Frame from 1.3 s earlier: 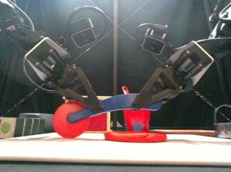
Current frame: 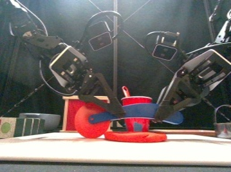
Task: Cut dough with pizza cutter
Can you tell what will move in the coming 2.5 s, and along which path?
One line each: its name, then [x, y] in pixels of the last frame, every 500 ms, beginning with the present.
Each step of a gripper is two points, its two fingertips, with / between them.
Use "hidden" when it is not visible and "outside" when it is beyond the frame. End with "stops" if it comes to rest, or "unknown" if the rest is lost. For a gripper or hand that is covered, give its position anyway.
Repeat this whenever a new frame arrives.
pizza cutter with red wheel and blue handle: [126, 117] [141, 118] [156, 118] [170, 119] [183, 119] [194, 119]
left gripper: [123, 116]/[121, 114] [138, 118]/[136, 116] [154, 119]/[151, 117] [168, 121]/[164, 118] [181, 120]/[177, 118] [193, 121]/[188, 119]
right gripper: [156, 120]/[154, 118] [172, 124]/[169, 122] [188, 127]/[183, 126] [202, 129]/[196, 128] [215, 128]/[208, 126] [229, 129]/[221, 128]

